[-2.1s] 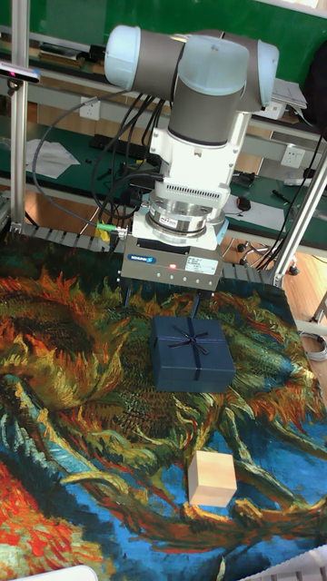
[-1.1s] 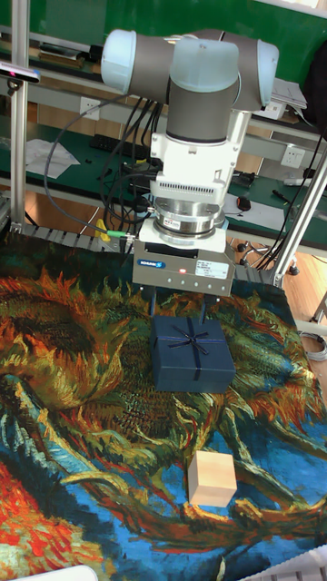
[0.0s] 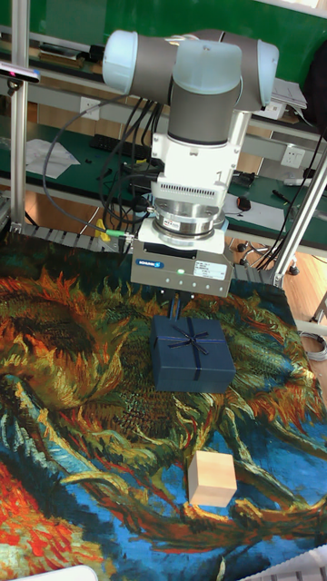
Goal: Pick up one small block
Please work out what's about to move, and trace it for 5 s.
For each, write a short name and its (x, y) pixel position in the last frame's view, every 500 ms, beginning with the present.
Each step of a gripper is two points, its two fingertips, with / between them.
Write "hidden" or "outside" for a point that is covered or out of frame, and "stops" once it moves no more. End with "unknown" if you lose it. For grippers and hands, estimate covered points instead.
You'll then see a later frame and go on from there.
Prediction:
parallel two-finger gripper: (170, 319)/(176, 320) (169, 318)/(175, 319) (169, 317)/(175, 318) (169, 317)/(175, 318) (168, 316)/(175, 317) (168, 314)/(174, 316) (168, 314)/(174, 316) (168, 314)/(174, 316) (165, 313)/(171, 314) (161, 311)/(167, 312) (160, 311)/(166, 312)

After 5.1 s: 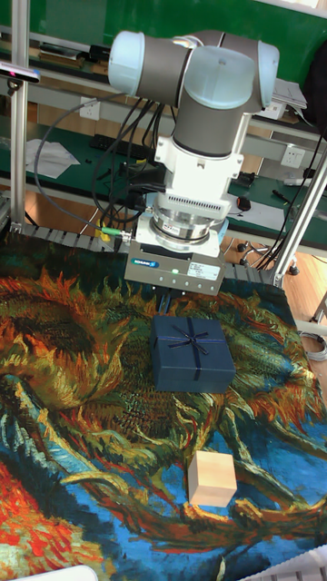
parallel two-finger gripper: (160, 311)/(166, 312) (162, 314)/(168, 315) (165, 316)/(171, 317) (163, 317)/(169, 318) (162, 317)/(168, 318) (160, 318)/(167, 319) (175, 342)/(182, 343) (188, 364)/(194, 365) (191, 382)/(198, 383) (195, 399)/(201, 400) (199, 423)/(206, 424)

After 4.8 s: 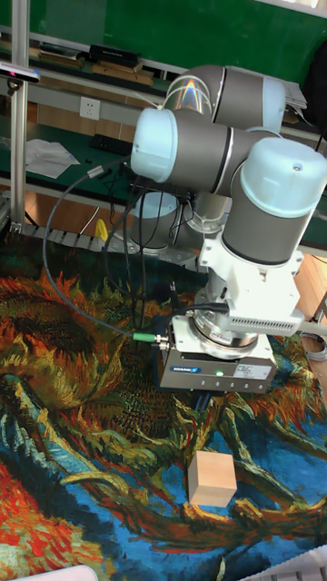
parallel two-finger gripper: (197, 410)/(203, 411) (202, 442)/(209, 443) (208, 475)/(215, 476) (206, 484)/(221, 485) (200, 478)/(228, 480) (193, 471)/(235, 475) (190, 470)/(238, 475) (189, 472)/(239, 477) (187, 474)/(240, 480) (189, 478)/(239, 484) (192, 483)/(237, 487)

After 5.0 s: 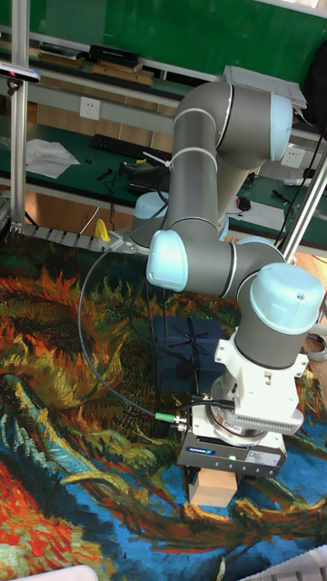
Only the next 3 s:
light wooden block: (213, 479) (213, 477) (214, 475) (212, 466) (199, 433) (189, 406) (190, 392)
parallel two-finger gripper: (192, 483)/(237, 487) (192, 480)/(237, 484) (192, 476)/(238, 481) (190, 467)/(236, 472) (176, 433)/(224, 439) (166, 407)/(214, 412) (167, 393)/(215, 398)

